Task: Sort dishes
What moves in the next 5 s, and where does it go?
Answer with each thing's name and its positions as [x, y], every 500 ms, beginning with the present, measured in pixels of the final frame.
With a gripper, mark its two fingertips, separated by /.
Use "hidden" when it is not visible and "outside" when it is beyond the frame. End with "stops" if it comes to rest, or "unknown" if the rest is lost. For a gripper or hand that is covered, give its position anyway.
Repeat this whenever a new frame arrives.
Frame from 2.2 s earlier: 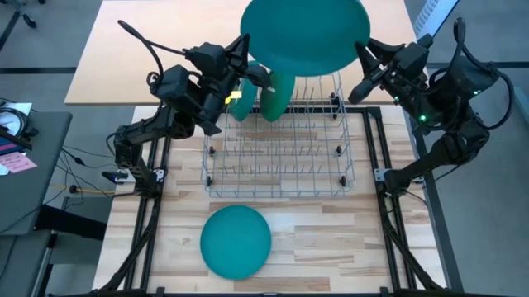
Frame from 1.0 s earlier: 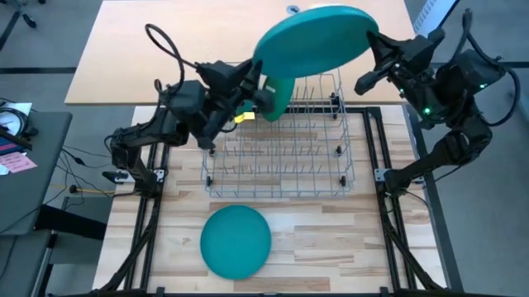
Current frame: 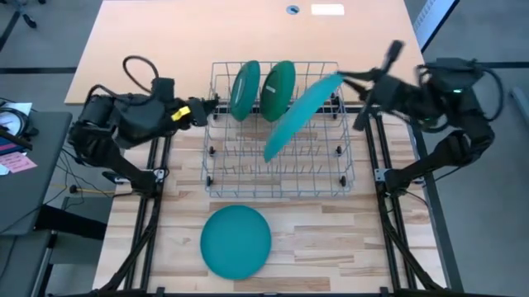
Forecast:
teal plate: [303, 116] [255, 122] [229, 128] [219, 134] [219, 137] [219, 136] [221, 139] [221, 139] [220, 146] stops
robot's left gripper: [211, 103]/[217, 102] [196, 107]/[203, 107] [169, 90]/[175, 90] [157, 84]/[163, 85] [162, 83]/[168, 84] [158, 79]/[165, 78] [163, 80]/[170, 80] [169, 82]/[176, 82] [168, 81]/[175, 81] [166, 79]/[173, 79] [166, 76]/[173, 76]
robot's right gripper: [336, 72]/[336, 72] [275, 82]/[275, 82] [247, 79]/[247, 79] [235, 86]/[235, 86] [227, 94]/[227, 94] [223, 96]/[223, 96] [223, 104]/[223, 104] [226, 99]/[226, 99] [220, 106]/[220, 106] stops

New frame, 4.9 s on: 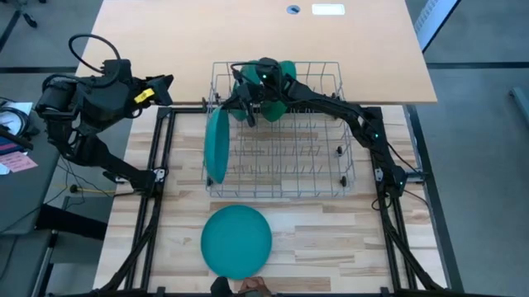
teal plate: [217, 144] [222, 139] [222, 143] [222, 146] [222, 145] [224, 150] [224, 152] [225, 150] [226, 150] [232, 151] [234, 152]
robot's left gripper: [166, 76]/[173, 76] [165, 75]/[173, 75] [165, 74]/[172, 75] [165, 74]/[172, 74] [165, 74]/[172, 74] [165, 74]/[172, 74] [165, 74]/[172, 75] [164, 74]/[171, 75] [166, 76]/[173, 77] [195, 95]/[203, 97] [205, 105]/[213, 107]
robot's right gripper: [219, 105]/[219, 105] [223, 102]/[223, 102] [221, 110]/[221, 110] [221, 109]/[221, 109] [223, 109]/[223, 109] [224, 116]/[224, 116] [224, 120]/[224, 119] [224, 121]/[223, 118] [224, 121]/[223, 118] [229, 123]/[229, 120] [231, 125]/[231, 122]

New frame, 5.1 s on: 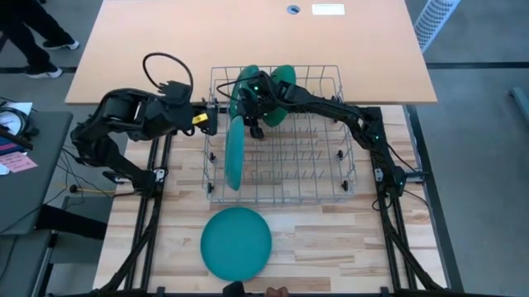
teal plate: [235, 153] [240, 155] [245, 157] stops
robot's left gripper: [207, 108]/[215, 110] [209, 110]/[217, 113] [203, 107]/[211, 111] [202, 107]/[210, 110] [207, 129]/[213, 135] [209, 169]/[215, 172] [201, 234]/[215, 235] [196, 229]/[210, 230] [199, 228]/[210, 230] [201, 226]/[209, 227] [205, 226]/[206, 226]
robot's right gripper: [232, 125]/[231, 121] [242, 131]/[240, 121] [254, 128]/[252, 116] [281, 124]/[279, 111] [318, 117]/[325, 108] [336, 121]/[341, 112] [336, 137]/[340, 127] [335, 158]/[336, 147] [328, 154]/[331, 144] stops

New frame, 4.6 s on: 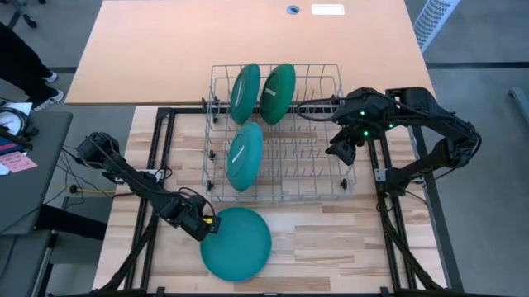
robot's right gripper: [326, 153]/[330, 145] [326, 153]/[330, 145] [319, 149]/[323, 141] [317, 163]/[321, 155] [319, 192]/[322, 182] [320, 209]/[324, 199] [310, 206]/[316, 198] [308, 203]/[315, 195] [307, 200]/[314, 193] [307, 198]/[314, 191] [305, 194]/[312, 187]

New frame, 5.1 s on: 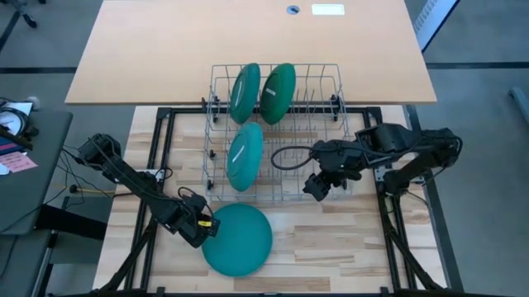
robot's right gripper: [305, 193]/[312, 186] [304, 189]/[311, 183] [295, 191]/[303, 188] [286, 229]/[296, 223] [268, 263]/[279, 256] [262, 260]/[274, 255] [262, 251]/[273, 247] [264, 249]/[273, 246] [266, 249]/[275, 246] [268, 250]/[278, 245] [267, 243]/[278, 238]

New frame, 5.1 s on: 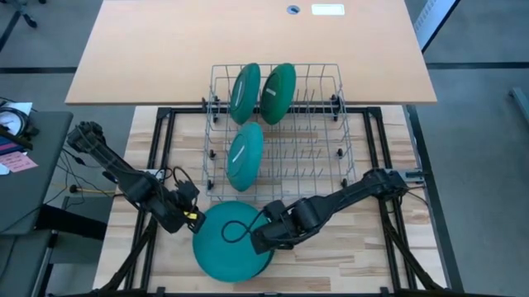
teal plate: [232, 241] [236, 246] [234, 247] [234, 248] [242, 245] [257, 223] [254, 193] [255, 189] [257, 190] [258, 188] [257, 185]
robot's left gripper: [204, 216]/[204, 216] [207, 219]/[207, 219] [207, 220]/[207, 220] [207, 219]/[207, 219] [205, 216]/[208, 219] [198, 181]/[197, 183] [216, 167]/[219, 173] [226, 162]/[231, 167] [219, 166]/[227, 173] [229, 172]/[232, 174] [228, 167]/[231, 169]
robot's right gripper: [269, 240]/[279, 236] [266, 229]/[276, 225] [264, 242]/[274, 237] [267, 238]/[268, 238] [278, 234]/[278, 234] [303, 207]/[303, 207] [294, 180]/[294, 180] [297, 175]/[297, 175] [298, 174]/[298, 174] [298, 174]/[298, 174] [297, 170]/[297, 169]

